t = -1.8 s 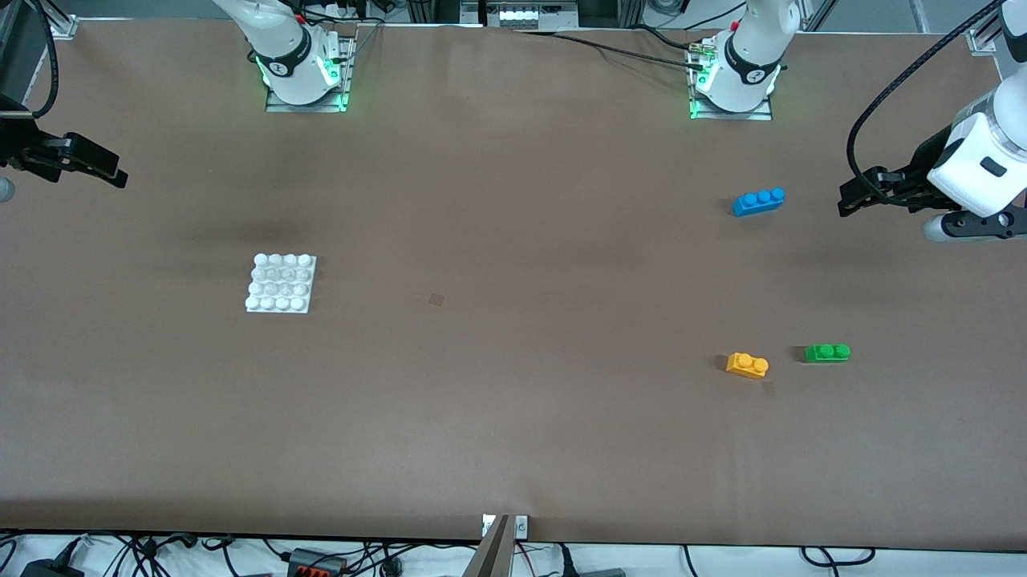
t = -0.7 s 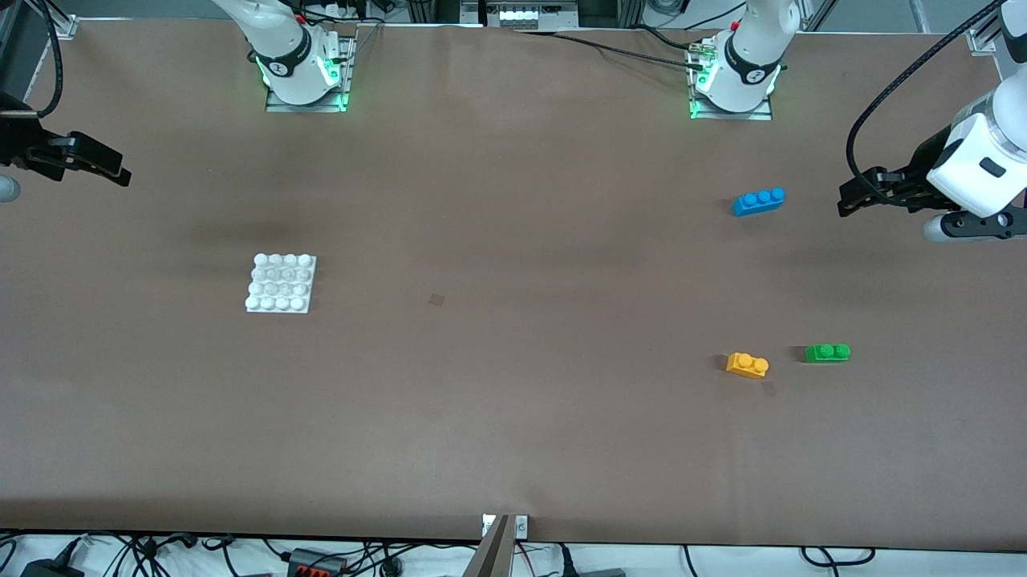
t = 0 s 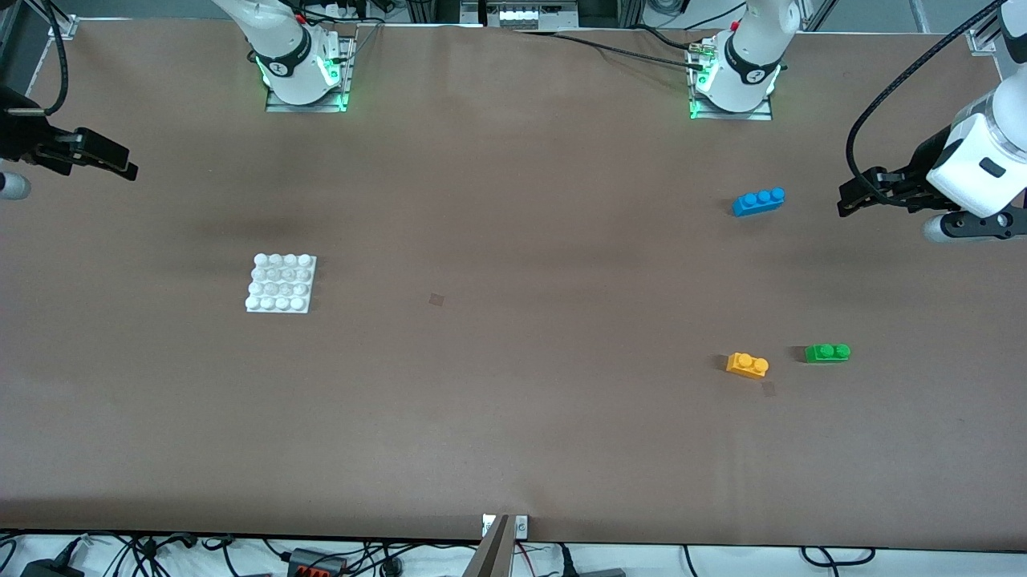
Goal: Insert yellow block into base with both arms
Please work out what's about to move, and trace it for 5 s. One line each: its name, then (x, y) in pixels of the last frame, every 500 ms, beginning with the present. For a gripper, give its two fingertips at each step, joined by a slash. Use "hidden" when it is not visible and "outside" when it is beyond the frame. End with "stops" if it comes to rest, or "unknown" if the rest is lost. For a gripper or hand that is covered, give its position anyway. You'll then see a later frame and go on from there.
white studded base: (281, 284) (281, 284) (281, 284) (281, 284) (281, 284) (281, 284) (281, 284) (283, 284) (304, 282) (353, 280) (420, 283)
robot's left gripper: (841, 211)/(904, 208) (841, 211)/(904, 208) (841, 211)/(904, 208) (841, 211)/(904, 208) (840, 211)/(904, 209) (841, 210)/(905, 209) (839, 210)/(903, 209) (838, 210)/(901, 208) (838, 210)/(901, 209) (837, 211)/(900, 210) (769, 275)/(820, 278)
robot's right gripper: (73, 170)/(133, 174) (128, 213)/(182, 216) (195, 276)/(240, 279) (235, 272)/(276, 274) (249, 279)/(289, 280) (251, 280)/(290, 281) (259, 282)/(288, 282) (261, 284)/(289, 285) (278, 285)/(303, 285) (332, 281)/(357, 281) (403, 286)/(427, 287)

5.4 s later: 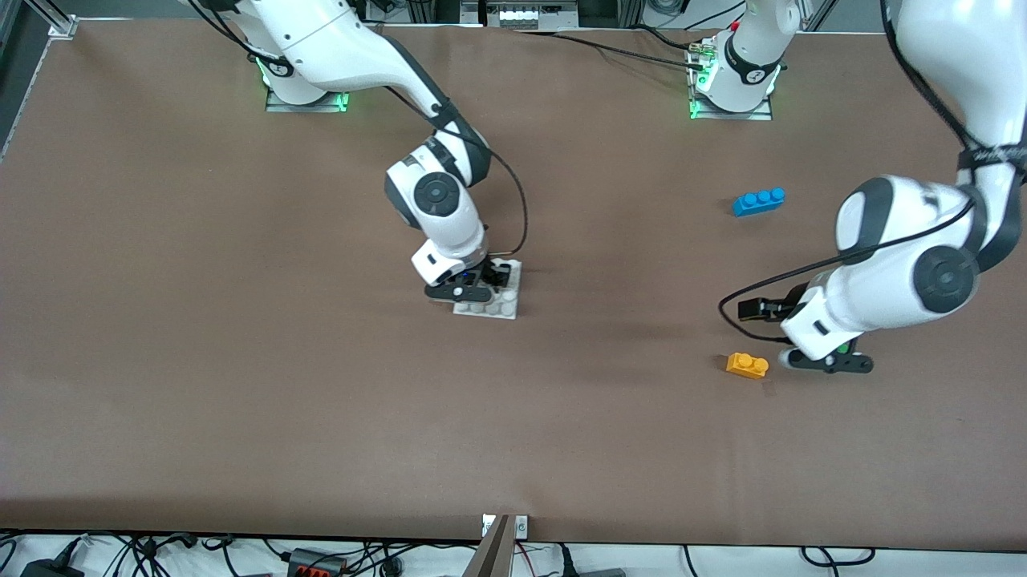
white studded base: (488, 288) (520, 282) (543, 276) stops
robot's left gripper: (742, 315)/(790, 319) (736, 333)/(784, 339) (737, 351)/(784, 360) (731, 360)/(777, 370) (729, 358)/(774, 368) (725, 356)/(769, 368) (725, 359)/(769, 371) (726, 359)/(766, 371) (723, 358)/(753, 367) (640, 325)/(672, 329) (567, 287)/(598, 286)
robot's right gripper: (471, 287)/(494, 289) (514, 280)/(536, 282) (531, 274)/(553, 276) (534, 274)/(557, 274) (511, 268)/(553, 268) (412, 259)/(460, 266) (256, 216)/(311, 222) (143, 189)/(202, 188) (117, 172)/(180, 173) (95, 177)/(157, 177) (58, 161)/(121, 165)

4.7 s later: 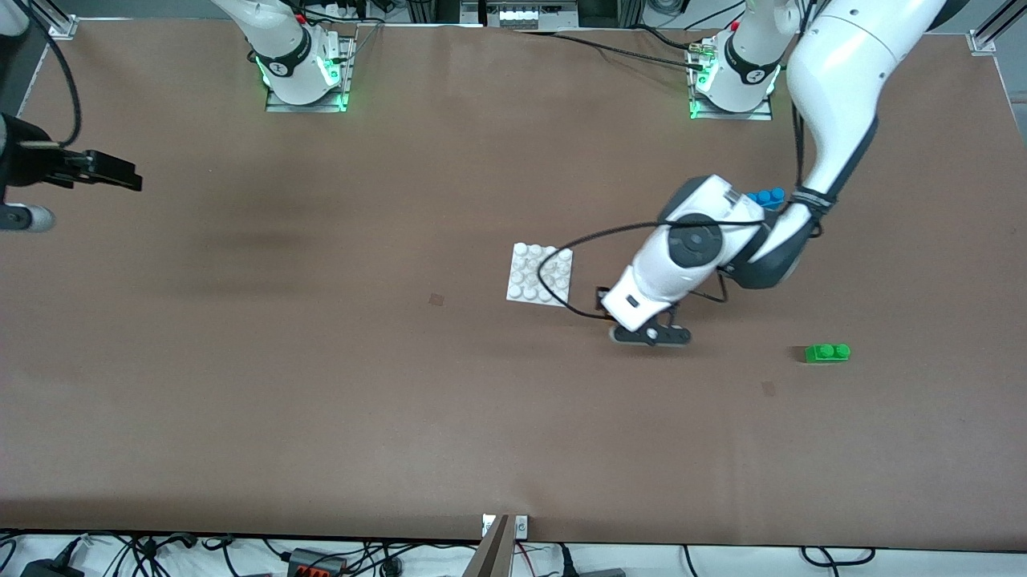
robot's left gripper: (608, 310)/(639, 312) (545, 273)/(576, 273) (529, 266)/(559, 266) (530, 265)/(559, 266) (530, 266)/(560, 266) (528, 264)/(557, 265) (528, 263)/(557, 264) (532, 256)/(560, 258) (525, 256)/(566, 257) (547, 271)/(593, 270) (662, 293)/(715, 295)
robot's right gripper: (77, 182)/(139, 184) (53, 152)/(119, 156) (44, 180)/(109, 184) (58, 182)/(123, 184) stops

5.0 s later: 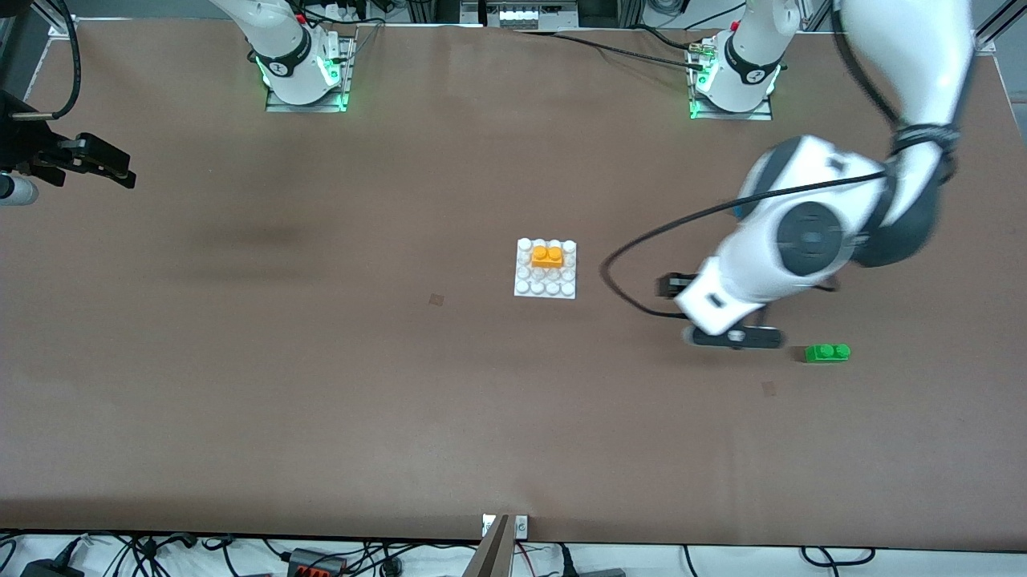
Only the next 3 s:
robot's left gripper: (672, 293)/(726, 295) (735, 276)/(793, 275) (793, 232)/(853, 228) (847, 210)/(909, 204) (827, 215)/(890, 206) (831, 207)/(895, 200) (832, 205)/(898, 203)

